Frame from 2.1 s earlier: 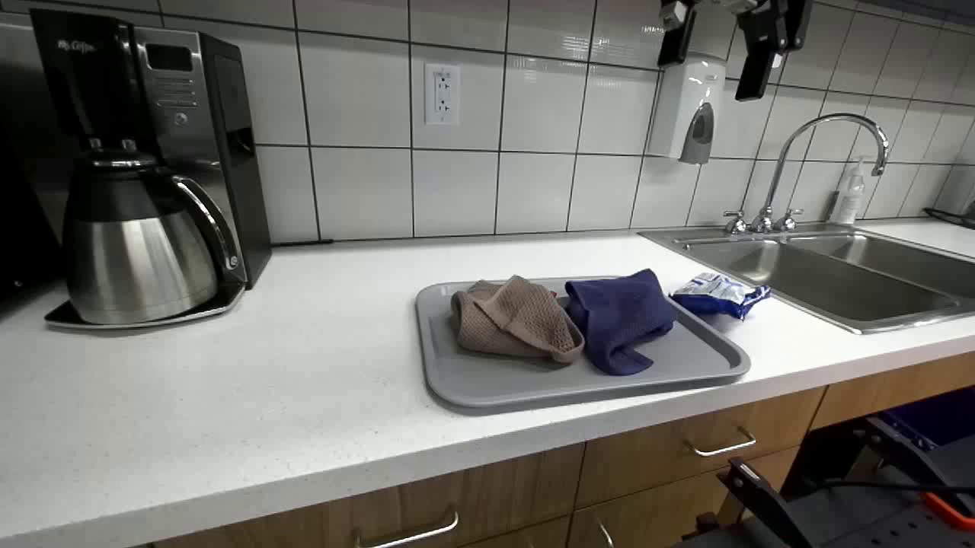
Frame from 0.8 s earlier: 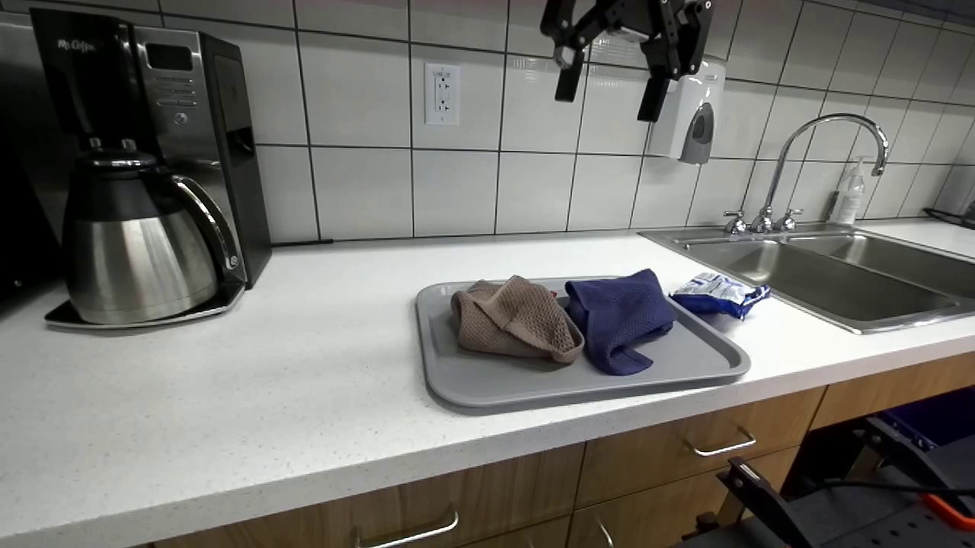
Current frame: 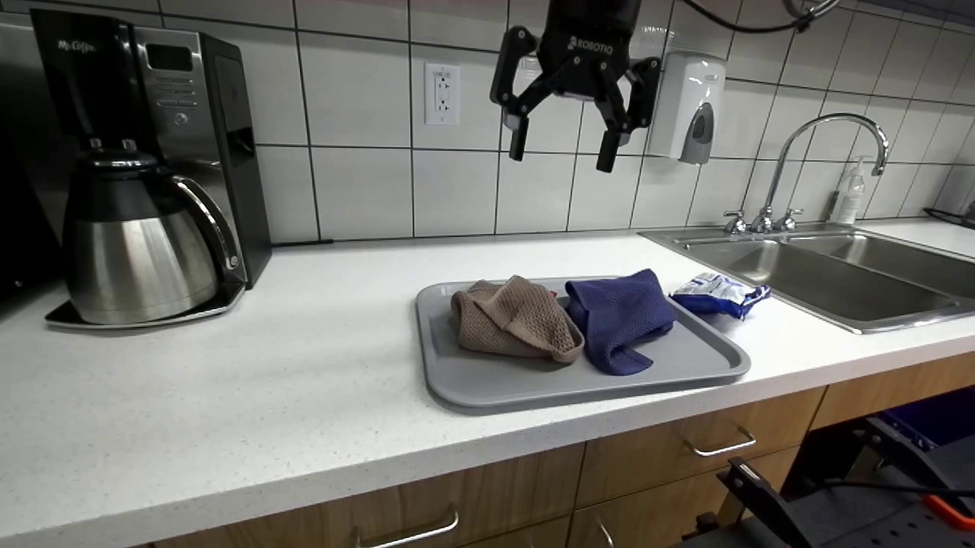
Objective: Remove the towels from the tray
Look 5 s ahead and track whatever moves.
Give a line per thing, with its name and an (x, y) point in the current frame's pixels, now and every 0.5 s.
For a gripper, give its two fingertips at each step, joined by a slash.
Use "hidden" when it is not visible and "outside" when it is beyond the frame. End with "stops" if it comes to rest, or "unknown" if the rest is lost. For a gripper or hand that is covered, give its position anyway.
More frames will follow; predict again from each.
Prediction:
brown towel: (516, 321) (516, 321) (516, 321) (516, 321) (516, 321) (516, 321) (516, 326) (515, 327) (504, 318) (499, 268) (479, 223)
gripper: (598, 169)/(520, 160) (587, 203)/(512, 198) (580, 232)/(511, 231) (569, 265)/(504, 267) (566, 288)/(503, 291) (558, 304)/(497, 307) (554, 321)/(493, 325) (542, 330)/(497, 332) (513, 318)/(504, 317) (501, 266)/(496, 265) (483, 219)/(478, 219)

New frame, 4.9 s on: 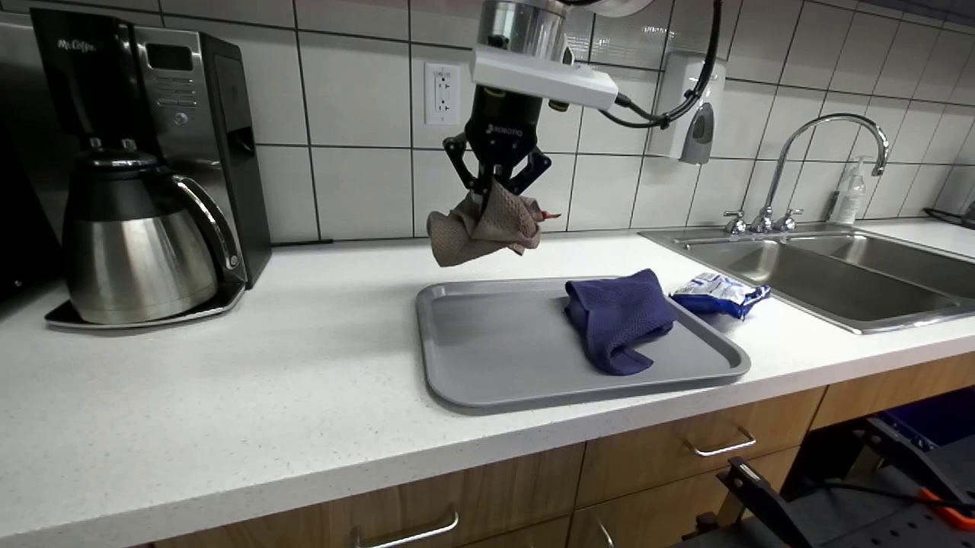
brown towel: (484, 225) (442, 209) (382, 215) (327, 250) (312, 296) (309, 322) (307, 333) (307, 342) stops
gripper: (487, 223)/(482, 223) (445, 204)/(439, 204) (385, 212)/(379, 212) (327, 240)/(321, 239) (317, 294)/(311, 294) (319, 317)/(313, 318) (330, 310)/(287, 311) (354, 254)/(274, 251) (401, 224)/(327, 219) (468, 213)/(397, 206) (542, 222)/(475, 215)

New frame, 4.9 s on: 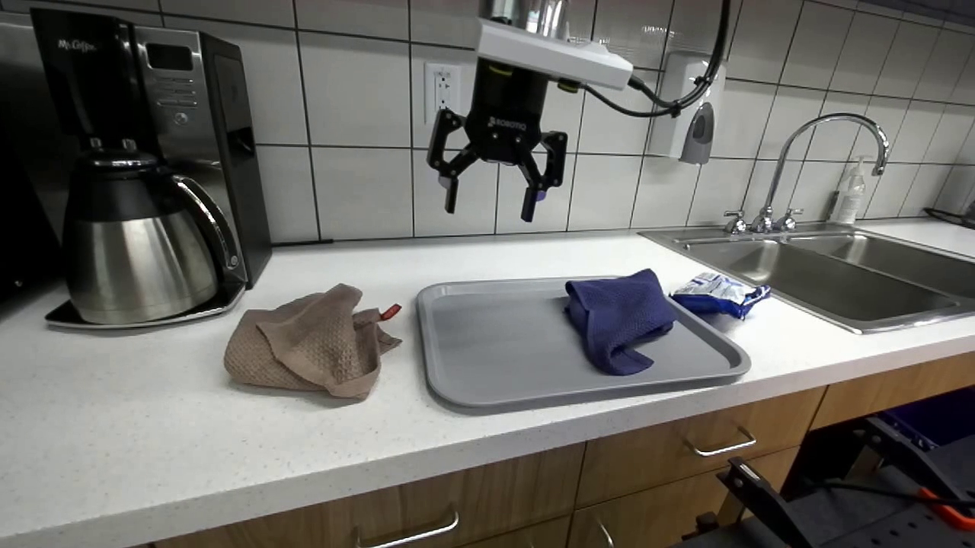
gripper: (523, 219)/(453, 212) (596, 229)/(532, 223) (649, 236)/(590, 230) (682, 248)/(625, 242) (689, 256)/(633, 251) (689, 275)/(635, 274) (689, 287)/(635, 289) (691, 300)/(636, 301) (677, 304)/(623, 305) (655, 316)/(620, 317) (635, 318)/(628, 319)

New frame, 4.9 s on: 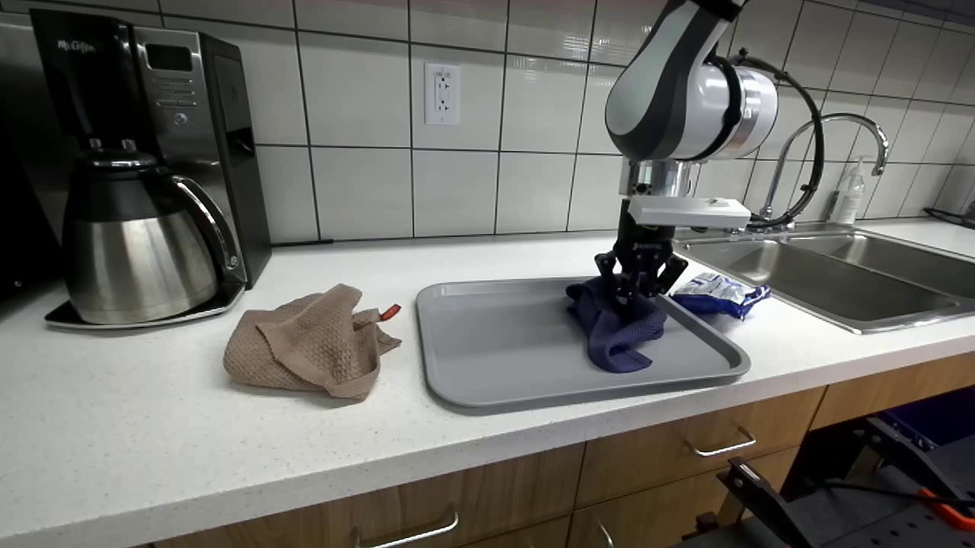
dark blue towel: (615, 321) (615, 306) (614, 290) (620, 276) (636, 262) (648, 252) (650, 250) stops
gripper: (639, 319)/(626, 319) (632, 313)/(626, 313) (624, 280)/(618, 279) (633, 246)/(627, 245) (656, 235)/(650, 235) (660, 229)/(654, 229) (660, 230)/(654, 230) (663, 233)/(657, 232) (660, 229)/(655, 229) (658, 227)/(653, 226) (652, 234)/(647, 233)

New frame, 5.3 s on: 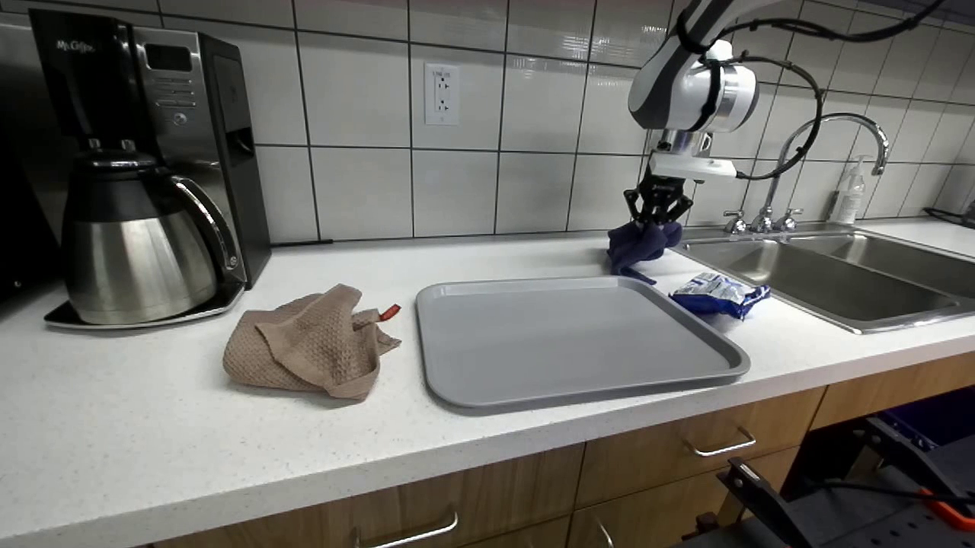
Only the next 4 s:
gripper: (650, 240)/(643, 239) (661, 239)/(630, 237) (657, 234)/(617, 231) (647, 233)/(607, 230) (639, 229)/(597, 226) (630, 226)/(585, 224) (623, 218)/(576, 215) (618, 211)/(569, 210) (615, 206)/(565, 207)

